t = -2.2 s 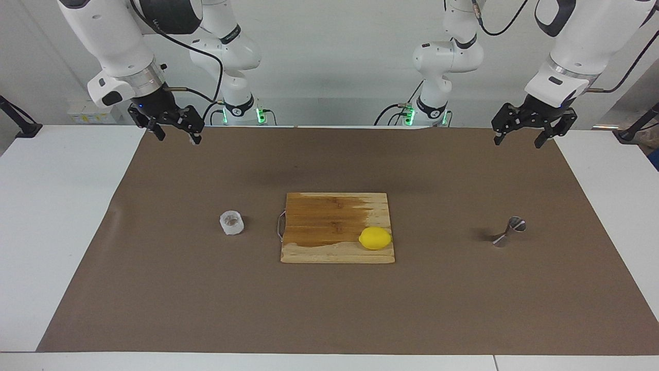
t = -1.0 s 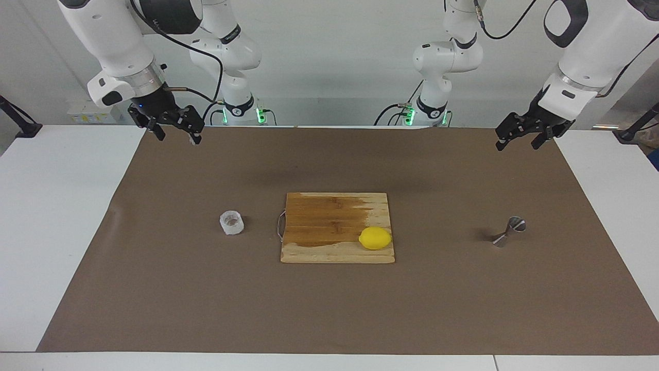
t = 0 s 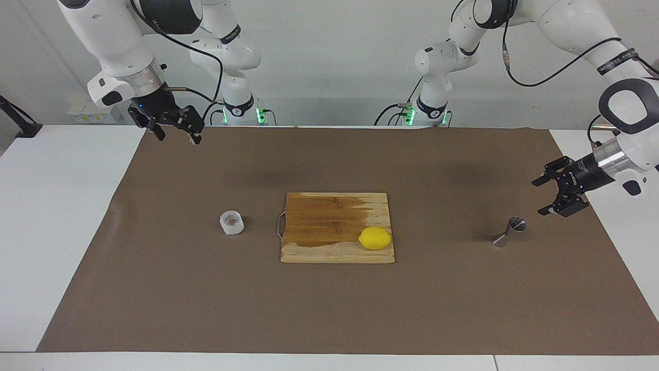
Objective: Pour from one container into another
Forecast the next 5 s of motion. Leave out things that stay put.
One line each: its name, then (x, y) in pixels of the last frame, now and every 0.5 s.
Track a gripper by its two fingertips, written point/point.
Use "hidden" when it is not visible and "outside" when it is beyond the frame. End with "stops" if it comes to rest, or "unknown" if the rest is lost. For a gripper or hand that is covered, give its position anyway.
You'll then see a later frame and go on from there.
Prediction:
metal jigger: (509, 232) (509, 232) (509, 232) (509, 232) (509, 232) (509, 232) (510, 225) (479, 215) (425, 206) (386, 205) (359, 208)
robot's left gripper: (543, 212)/(536, 186) (556, 234)/(539, 207) (553, 247)/(532, 222) (536, 248)/(515, 224) (524, 245)/(504, 222) (518, 244)/(499, 223) (506, 236)/(503, 232) (472, 223)/(470, 220) (415, 215)/(414, 212) (372, 214)/(370, 211) (347, 217)/(344, 214)

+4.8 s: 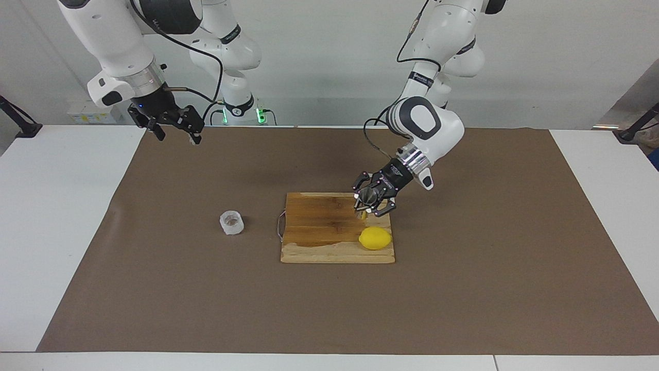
metal jigger: (364, 205) (351, 212) (343, 213) stops
robot's left gripper: (357, 214)/(355, 211) (343, 223)/(341, 220) (332, 222)/(330, 219) (339, 227)/(327, 214) (351, 228)/(330, 208) (353, 216)/(333, 196) (347, 210)/(341, 199) (353, 214)/(361, 207) (384, 209)/(407, 203) (447, 190)/(476, 189) (489, 165)/(523, 166)
robot's right gripper: (164, 138)/(197, 141) (164, 138)/(197, 141) (164, 138)/(197, 141) (164, 138)/(197, 141) (164, 138)/(197, 141) (164, 138)/(197, 141) (158, 136)/(191, 140) (159, 142)/(194, 136) (140, 164)/(172, 145) (160, 191)/(180, 165) (199, 223)/(209, 196)

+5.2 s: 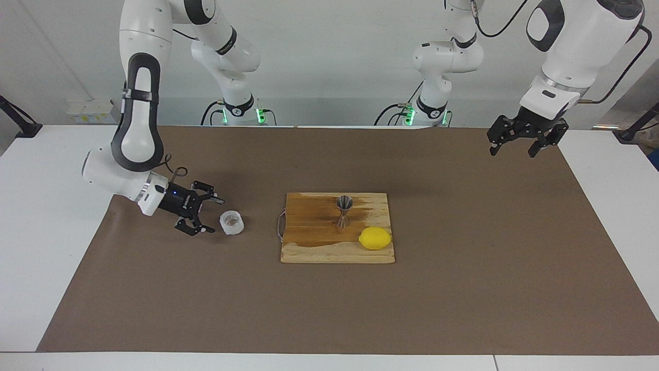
small translucent cup: (232, 223) (232, 221) (235, 219) (250, 213) (291, 201) (323, 191) (332, 189) (335, 191) (338, 192) (305, 201) (261, 210)
robot's right gripper: (214, 230)/(223, 204) (232, 233)/(237, 208) (240, 232)/(243, 219) (257, 226)/(260, 212) (294, 217)/(298, 203) (325, 205)/(328, 192) (327, 205)/(328, 193) (327, 207)/(329, 195) (335, 209)/(339, 197) (310, 218)/(315, 205) (264, 225)/(269, 213)

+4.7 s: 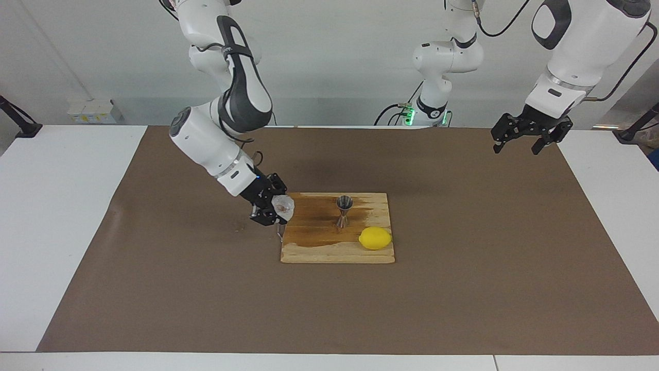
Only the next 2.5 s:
small translucent cup: (282, 207) (244, 212) (233, 216) stops
robot's right gripper: (286, 223)/(291, 210) (249, 226)/(254, 214) (239, 229)/(243, 218) (234, 228)/(242, 205) (226, 213)/(237, 188) (200, 197)/(223, 178)

